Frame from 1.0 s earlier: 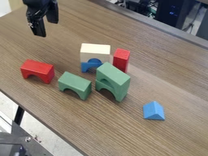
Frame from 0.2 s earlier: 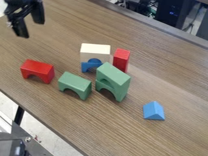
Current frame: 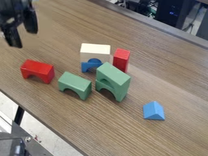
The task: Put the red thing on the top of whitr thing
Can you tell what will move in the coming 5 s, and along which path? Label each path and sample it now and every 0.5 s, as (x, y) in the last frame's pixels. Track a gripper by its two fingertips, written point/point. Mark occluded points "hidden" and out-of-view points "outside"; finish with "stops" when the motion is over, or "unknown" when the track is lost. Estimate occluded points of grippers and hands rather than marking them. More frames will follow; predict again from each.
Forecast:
red arch block: (38, 71) (38, 71) (38, 71) (42, 54) (52, 39) (76, 34) (102, 40) (104, 38) (100, 38) (97, 38) (97, 39)
black robot gripper: (17, 46)/(32, 32) (19, 71)/(33, 57) (30, 79)/(42, 66) (33, 63)/(44, 49) (43, 49)/(53, 36) (68, 44)/(77, 31) (95, 50)/(102, 38) (99, 48)/(103, 36) (97, 47)/(99, 35) (94, 47)/(97, 35) (93, 49)/(96, 37)

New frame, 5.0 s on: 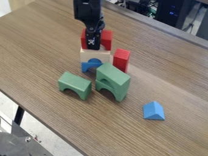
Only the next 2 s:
black robot gripper: (93, 49)/(96, 37) (92, 50)/(95, 38) (93, 50)/(96, 39) (91, 48)/(94, 31) (85, 33)/(89, 18)

